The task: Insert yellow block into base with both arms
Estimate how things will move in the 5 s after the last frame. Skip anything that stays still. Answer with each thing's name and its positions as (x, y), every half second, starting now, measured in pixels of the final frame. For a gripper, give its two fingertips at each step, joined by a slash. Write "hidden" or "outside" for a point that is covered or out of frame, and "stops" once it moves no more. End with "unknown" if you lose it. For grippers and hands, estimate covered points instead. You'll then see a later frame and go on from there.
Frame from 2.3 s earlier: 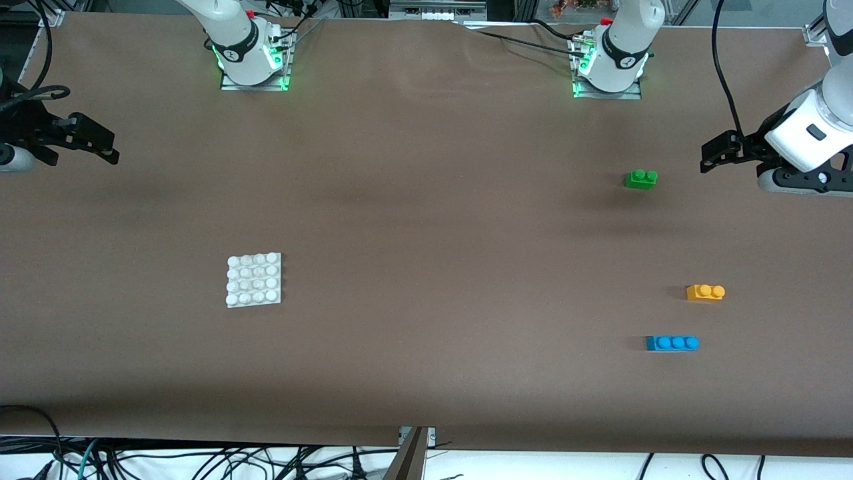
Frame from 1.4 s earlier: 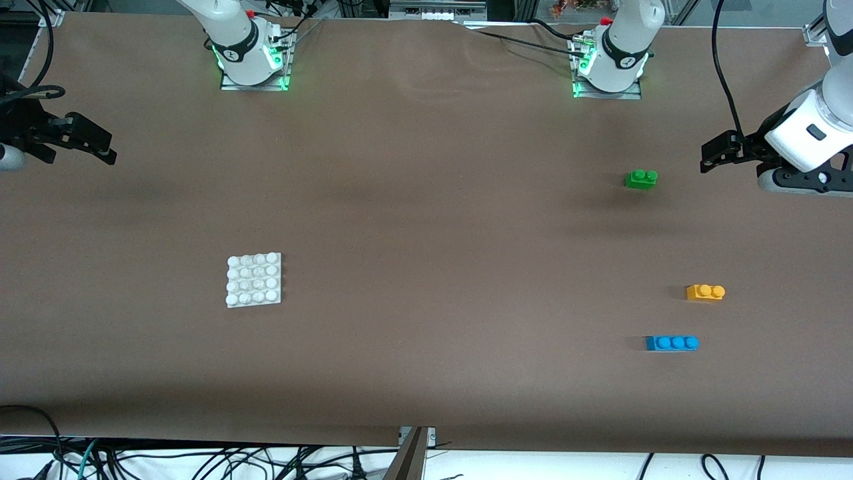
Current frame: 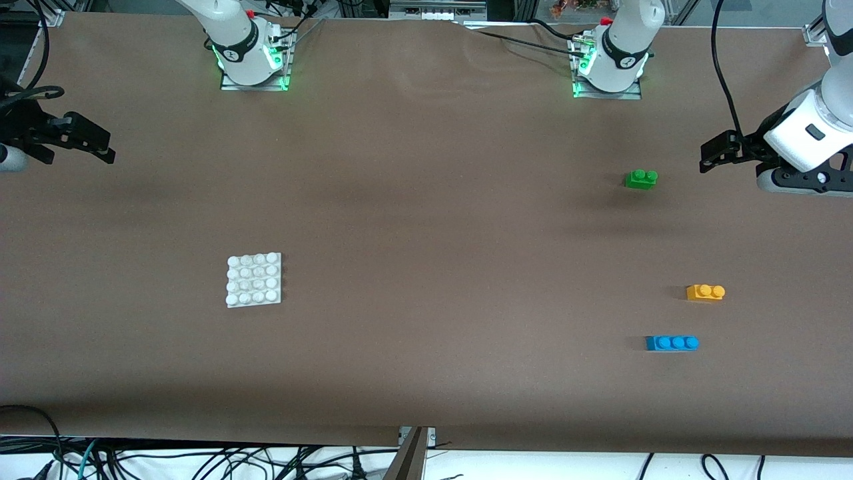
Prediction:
robot's right gripper: (55, 159)/(111, 159) (67, 160)/(122, 158) (68, 160)/(123, 158) (76, 162)/(129, 160) (76, 162)/(129, 160) (79, 164)/(132, 162) (89, 170)/(141, 167) (103, 185)/(154, 182) (116, 198)/(164, 195) (128, 219)/(175, 216) (173, 261)/(213, 258)

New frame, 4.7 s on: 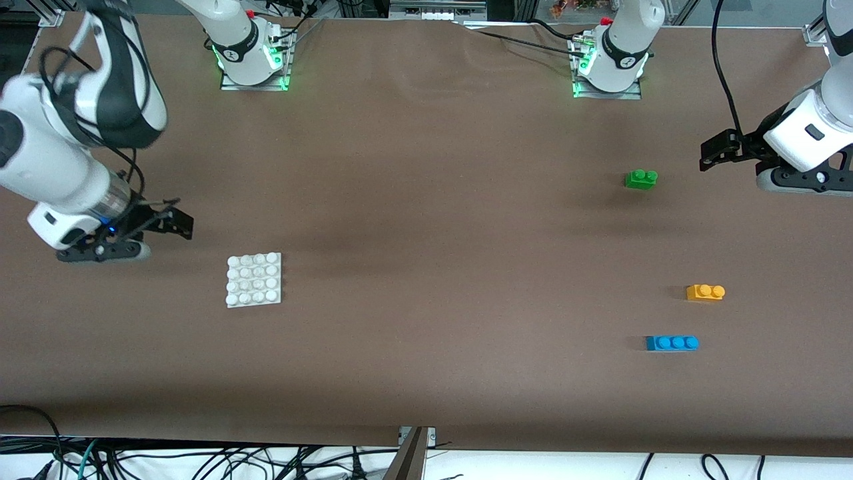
white studded base plate: (255, 280) (255, 280) (255, 280) (255, 280) (255, 280) (255, 280) (255, 282) (256, 285) (283, 285) (328, 284) (378, 281)
robot's right gripper: (142, 236)/(187, 234) (188, 266)/(225, 263) (202, 270)/(238, 267) (213, 278)/(247, 276) (215, 282)/(249, 280) (220, 284)/(253, 282) (210, 288)/(244, 285) (224, 290)/(251, 288) (259, 293)/(278, 292) (300, 290)/(318, 291) (349, 288)/(368, 287)

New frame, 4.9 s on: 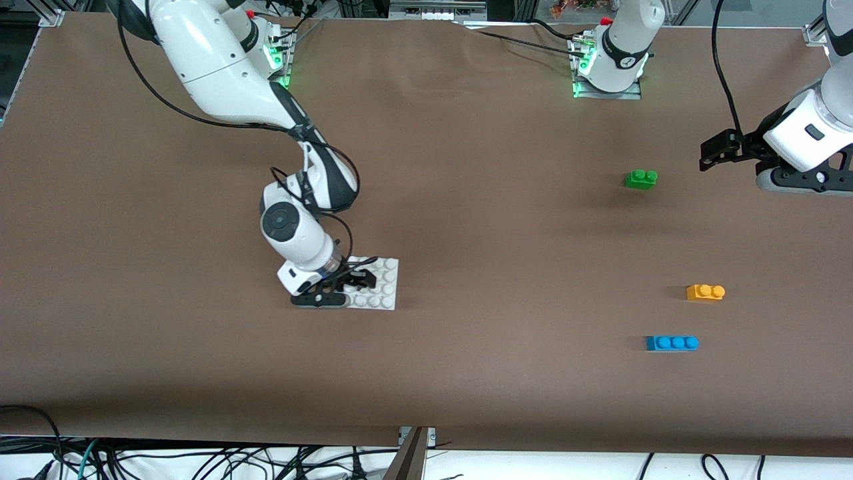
white studded base plate: (371, 283) (416, 275) (451, 270) (473, 264) (482, 260) stops
robot's left gripper: (703, 166)/(755, 169) (703, 166)/(755, 169) (703, 166)/(755, 169) (702, 166)/(754, 169) (703, 166)/(755, 169) (702, 167)/(754, 170) (728, 209)/(778, 209) (723, 279)/(767, 281) (706, 299)/(745, 302) (693, 291)/(729, 294) (687, 293)/(714, 295)
robot's right gripper: (341, 289)/(360, 289) (391, 280)/(410, 280) (426, 274)/(445, 274) (449, 268)/(468, 268) (456, 267)/(477, 265) (436, 282)/(470, 283) (281, 279)/(323, 281) (138, 203)/(187, 201) (123, 177)/(173, 176) (115, 176)/(166, 176) (102, 175)/(156, 176)

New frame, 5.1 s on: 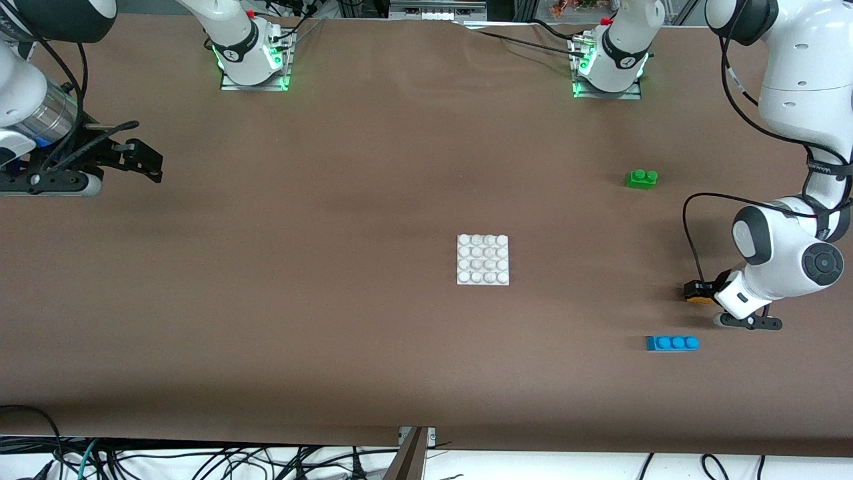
yellow block: (705, 293) (691, 291) (601, 279) hidden hidden hidden hidden hidden hidden hidden (485, 251)
robot's left gripper: (688, 294)/(713, 296) (679, 290)/(706, 295) (577, 272)/(603, 279) (480, 236)/(505, 241) (475, 249)/(499, 252) (471, 246)/(495, 250) (473, 247)/(497, 251) (471, 248)/(495, 251) (471, 248)/(495, 252) (465, 248)/(500, 252) (468, 246)/(502, 250)

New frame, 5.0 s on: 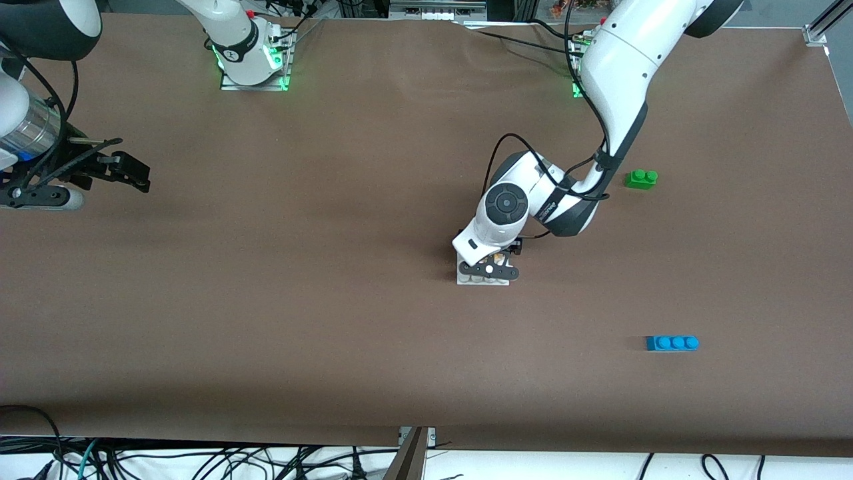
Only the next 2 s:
robot's left gripper: (467, 246)/(502, 250) (474, 240)/(510, 244) (512, 251)/(552, 251) (600, 245)/(648, 244) (690, 203)/(743, 205)

